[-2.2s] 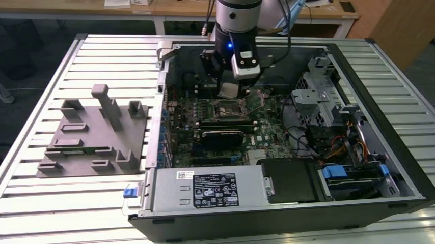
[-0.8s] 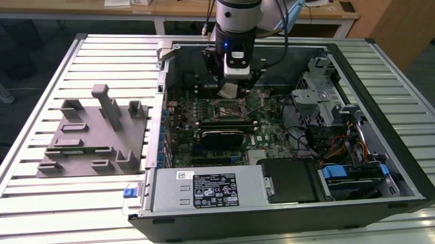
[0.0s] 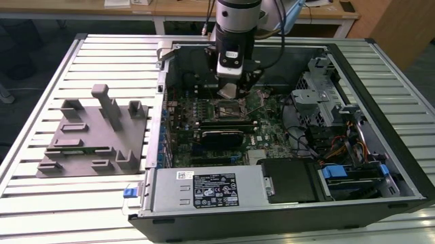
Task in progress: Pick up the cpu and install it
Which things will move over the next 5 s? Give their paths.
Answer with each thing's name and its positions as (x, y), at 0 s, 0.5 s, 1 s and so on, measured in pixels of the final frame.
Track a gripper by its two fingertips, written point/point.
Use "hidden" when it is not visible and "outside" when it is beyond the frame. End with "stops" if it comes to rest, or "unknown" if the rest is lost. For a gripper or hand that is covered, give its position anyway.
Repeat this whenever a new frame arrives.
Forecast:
gripper: (238, 97)/(223, 89) (237, 98)/(224, 88) (237, 98)/(225, 88) (236, 99)/(225, 88) (236, 100)/(226, 88) (235, 100)/(227, 88) (234, 101)/(228, 88) (234, 101)/(228, 88) (233, 102)/(229, 89) stops

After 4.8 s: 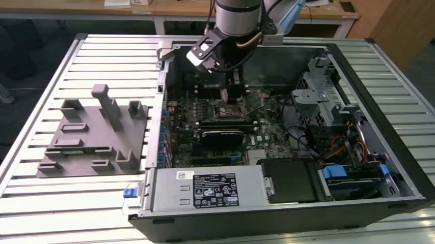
square silver CPU: (230, 94) (230, 96) (230, 97) (230, 97) (231, 98) (231, 100) (231, 101) stops
gripper: (232, 103)/(230, 90) (231, 105)/(230, 92) (231, 106)/(229, 93) (231, 106)/(229, 93) (231, 108)/(229, 95) (231, 109)/(229, 96) (232, 110)/(230, 97) stops

